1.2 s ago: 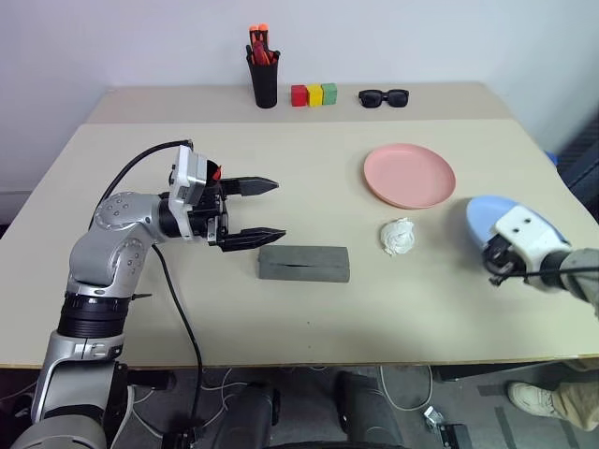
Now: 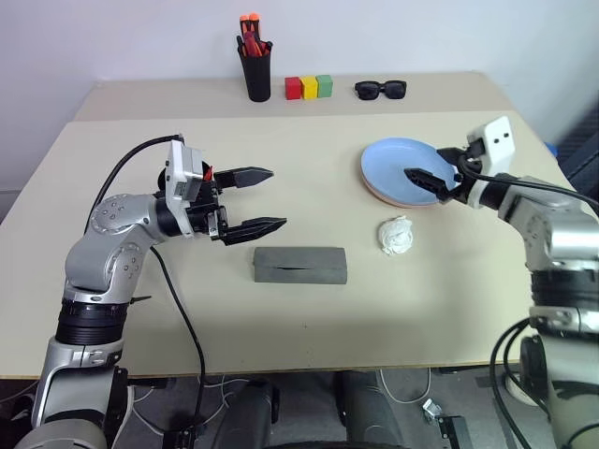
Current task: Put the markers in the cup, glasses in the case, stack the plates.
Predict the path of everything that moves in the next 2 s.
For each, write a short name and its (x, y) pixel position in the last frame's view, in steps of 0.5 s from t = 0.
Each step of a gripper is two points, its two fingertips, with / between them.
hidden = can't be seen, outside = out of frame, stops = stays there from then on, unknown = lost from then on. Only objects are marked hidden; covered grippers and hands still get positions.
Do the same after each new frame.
crumpled white paper ball: (396, 236) (393, 235) (390, 226) (389, 203) (387, 180)
left gripper: (273, 173)/(286, 220) (272, 173)/(283, 221) (265, 179)/(276, 226) (251, 190)/(264, 236) (237, 202)/(252, 246)
right gripper: (404, 170)/(437, 151) (389, 221)/(414, 201) (384, 228)/(406, 210) (402, 189)/(425, 173) (420, 151)/(445, 136)

